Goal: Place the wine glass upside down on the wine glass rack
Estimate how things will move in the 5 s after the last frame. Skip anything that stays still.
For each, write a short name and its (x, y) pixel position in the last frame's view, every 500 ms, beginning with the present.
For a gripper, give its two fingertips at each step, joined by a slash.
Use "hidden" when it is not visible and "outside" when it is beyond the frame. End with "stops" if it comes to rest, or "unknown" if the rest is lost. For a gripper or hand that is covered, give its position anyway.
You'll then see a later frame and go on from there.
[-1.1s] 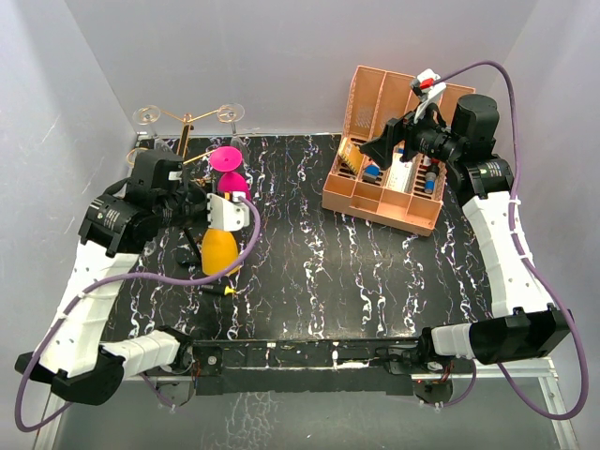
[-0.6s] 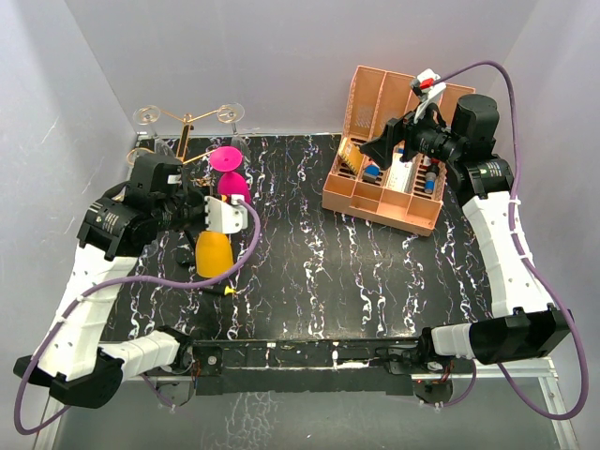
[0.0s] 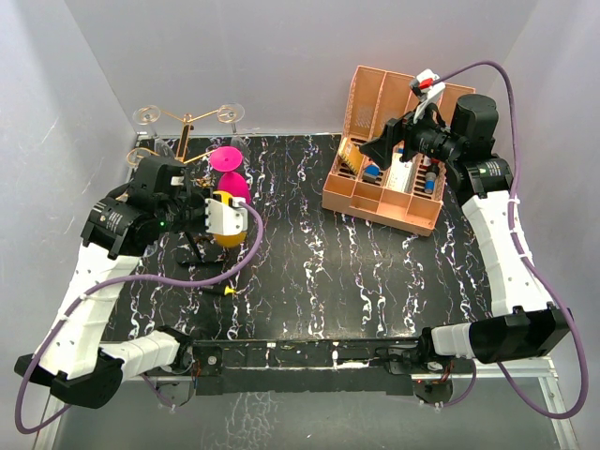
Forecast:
robot's left gripper: (204, 204)/(205, 209) (203, 203)/(203, 212) (201, 199)/(202, 212) (182, 161)/(198, 187) (120, 136)/(167, 142) (112, 147)/(157, 141) (114, 153)/(159, 147) (115, 164)/(160, 161) stops
robot's right gripper: (361, 146)/(386, 128) (360, 146)/(386, 128) (361, 145)/(387, 127) (366, 143)/(394, 126) (404, 122)/(443, 115) (421, 117)/(461, 111) (434, 121)/(476, 116) (433, 124)/(475, 116) (437, 124)/(481, 115) stops

